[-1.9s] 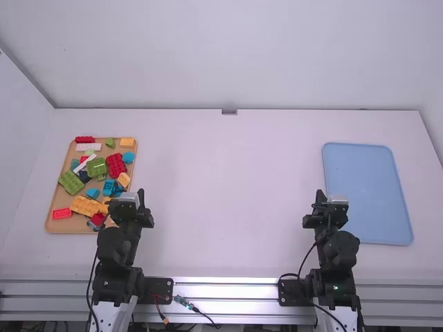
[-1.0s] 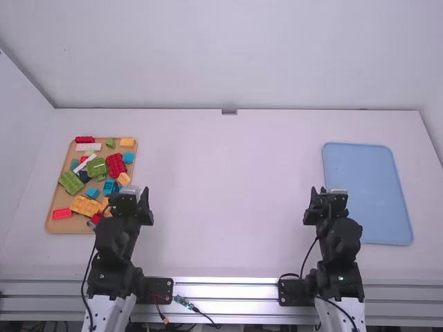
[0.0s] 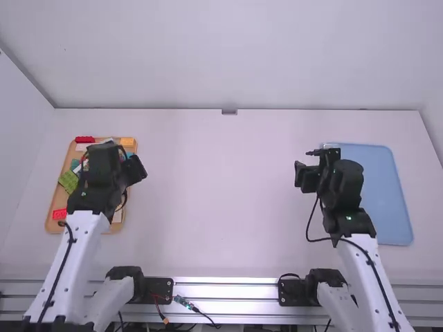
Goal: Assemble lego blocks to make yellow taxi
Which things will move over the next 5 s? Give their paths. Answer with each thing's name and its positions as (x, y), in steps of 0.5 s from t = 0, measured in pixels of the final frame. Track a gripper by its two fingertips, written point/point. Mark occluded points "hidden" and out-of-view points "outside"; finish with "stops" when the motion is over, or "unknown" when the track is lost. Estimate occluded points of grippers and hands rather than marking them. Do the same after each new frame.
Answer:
yellow wheeled car base: hidden (85, 206) (85, 206) (85, 206) (85, 206) (84, 204) (83, 200) (115, 152) (200, 169) (228, 198) (227, 201)
robot's left gripper: (114, 172)/(137, 162) (83, 187)/(104, 165) (79, 207)/(96, 183) (80, 211)/(95, 190) (81, 219)/(96, 196) (86, 217)/(97, 199) (86, 212)/(92, 202) (106, 161)/(118, 152) (201, 166)/(211, 176) (224, 193)/(226, 206) (226, 195)/(227, 209)
robot's right gripper: (295, 162)/(320, 160) (288, 153)/(317, 150) (287, 151)/(316, 147) (287, 150)/(316, 147) (287, 150)/(316, 147) (287, 150)/(316, 147) (287, 150)/(316, 147) (287, 150)/(316, 147) (285, 152)/(314, 148) (293, 155)/(323, 153) (292, 155)/(323, 152)

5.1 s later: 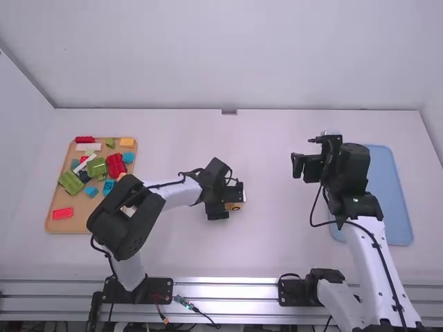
robot's left gripper: (224, 191)/(226, 216) (205, 159)/(215, 185) (127, 129)/(155, 131) (113, 127)/(140, 116) (116, 127)/(141, 117) (112, 138)/(136, 127) (113, 138)/(136, 126) (120, 134)/(141, 120) (121, 145)/(140, 128) (120, 151)/(135, 131) (122, 151)/(134, 133)

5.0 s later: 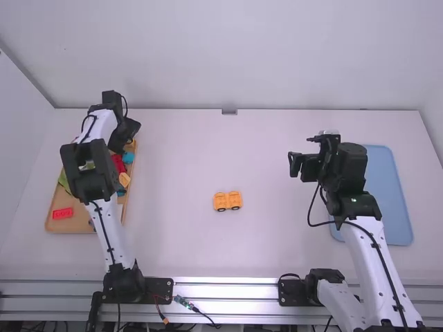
yellow lego brick: (127, 142) (127, 142) (127, 142) (127, 142) (127, 142) (127, 142) hidden hidden hidden hidden (226, 168)
robot's left gripper: (122, 151)/(134, 133) (125, 151)/(132, 138) (124, 151)/(133, 135) (124, 152)/(131, 137) (123, 153)/(130, 142) (125, 150)/(128, 144) (120, 143)/(123, 138) (130, 119)/(134, 116) (155, 133)/(160, 131) (217, 164)/(220, 168) (226, 169)/(228, 173)
robot's right gripper: (289, 154)/(319, 152) (289, 154)/(319, 152) (289, 154)/(319, 152) (289, 154)/(319, 152) (289, 154)/(319, 152) (289, 154)/(319, 152) (289, 154)/(319, 152) (272, 147)/(296, 144) (258, 145)/(277, 138) (241, 158)/(249, 145) (232, 171)/(231, 157)

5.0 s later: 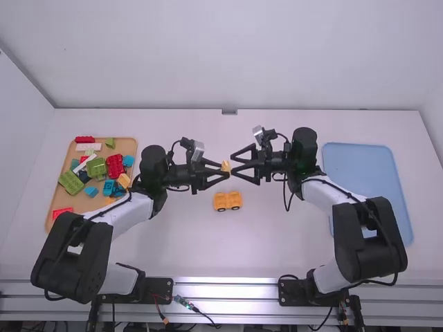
yellow lego brick: (226, 168) (226, 168) (227, 167) (227, 167) (238, 172) (246, 176) hidden hidden hidden hidden (202, 204)
robot's left gripper: (226, 169)/(228, 173) (227, 171)/(228, 175) (227, 172)/(228, 179) (224, 168)/(230, 183) (207, 169)/(223, 177) (168, 150)/(194, 160) (161, 149)/(181, 169) (138, 157)/(155, 176) (123, 151)/(145, 167) (115, 156)/(138, 169) (117, 155)/(139, 169)
robot's right gripper: (232, 171)/(231, 157) (227, 173)/(226, 164) (227, 170)/(227, 168) (229, 163)/(229, 160) (238, 165)/(241, 164) (244, 174)/(249, 170) (235, 176)/(239, 171) (207, 187)/(209, 181) (205, 201)/(206, 195) (200, 204)/(200, 198) (198, 204)/(198, 199)

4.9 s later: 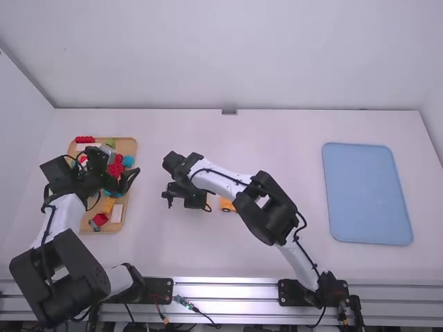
robot's left gripper: (117, 155)/(139, 169) (118, 155)/(139, 169) (123, 154)/(143, 170) (171, 161)/(183, 186) (189, 172)/(194, 200) (196, 181)/(198, 208) (202, 186)/(202, 213) (203, 186)/(204, 212) (204, 193)/(205, 214) (204, 201)/(204, 205) (204, 194)/(205, 199)
robot's right gripper: (198, 204)/(198, 199) (197, 210)/(198, 194) (199, 202)/(204, 176) (217, 172)/(230, 145) (241, 207)/(246, 178) (240, 208)/(244, 182) (238, 213)/(243, 187) (238, 217)/(244, 192) (237, 215)/(244, 191) (237, 216)/(243, 193) (234, 209)/(238, 190)

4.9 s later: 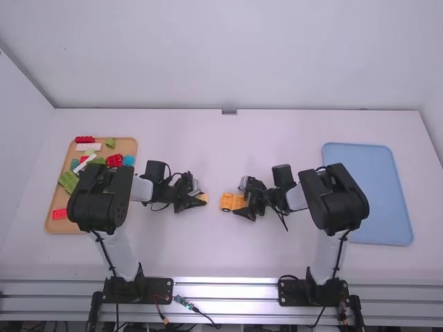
yellow lego brick: (201, 199) (207, 199) (213, 199) (218, 202) (220, 205) stops
robot's left gripper: (204, 196)/(205, 201) (204, 185)/(205, 190) (218, 195)/(219, 200) (221, 199)/(221, 205) (223, 200)/(223, 206) (225, 202)/(225, 208) (224, 193)/(225, 214) (225, 198)/(225, 198) (226, 203)/(226, 203) (227, 201)/(227, 201) (215, 167)/(223, 194)
robot's right gripper: (234, 211)/(239, 188) (232, 212)/(235, 191) (227, 212)/(229, 196) (227, 215)/(227, 200) (227, 215)/(226, 200) (227, 215)/(226, 200) (227, 216)/(226, 201) (227, 216)/(226, 201) (228, 216)/(227, 200) (228, 214)/(228, 199) (228, 218)/(228, 195)

